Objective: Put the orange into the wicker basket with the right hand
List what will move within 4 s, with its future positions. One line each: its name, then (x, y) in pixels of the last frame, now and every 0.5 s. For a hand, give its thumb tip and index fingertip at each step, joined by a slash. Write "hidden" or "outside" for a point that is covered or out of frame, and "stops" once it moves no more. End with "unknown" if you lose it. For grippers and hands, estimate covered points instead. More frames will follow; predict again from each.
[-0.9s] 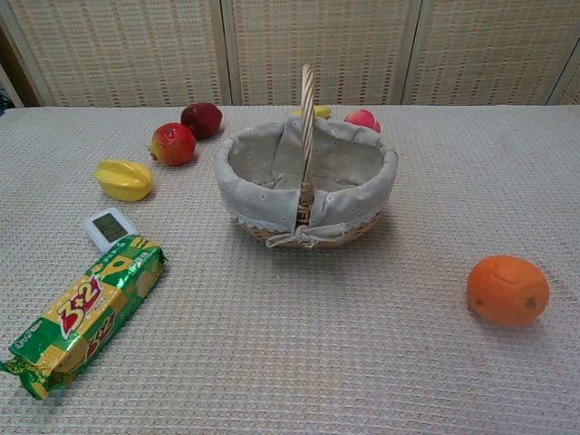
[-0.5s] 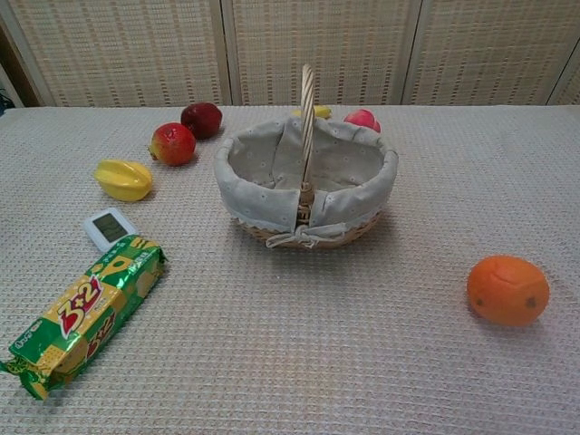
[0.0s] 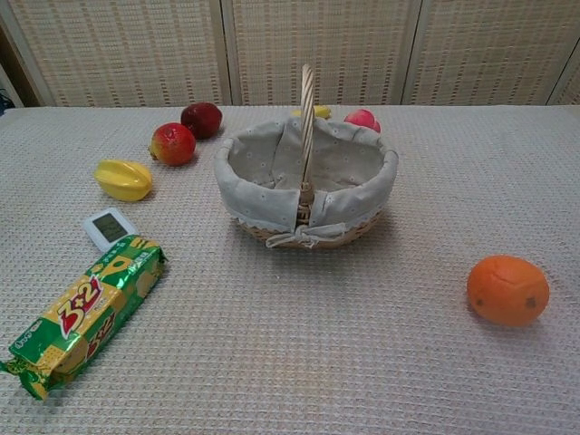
orange: (507, 290) (507, 290) (511, 292) (514, 279) (464, 94) (366, 119) (354, 153) (339, 188) (343, 191)
right robot hand: outside (511, 332)/(469, 227) (498, 322)/(471, 257) (488, 300)/(473, 262) (433, 106)/(430, 71) (335, 131)/(336, 97) (335, 158)/(331, 99) (389, 158)/(380, 53) (547, 189)/(510, 63)

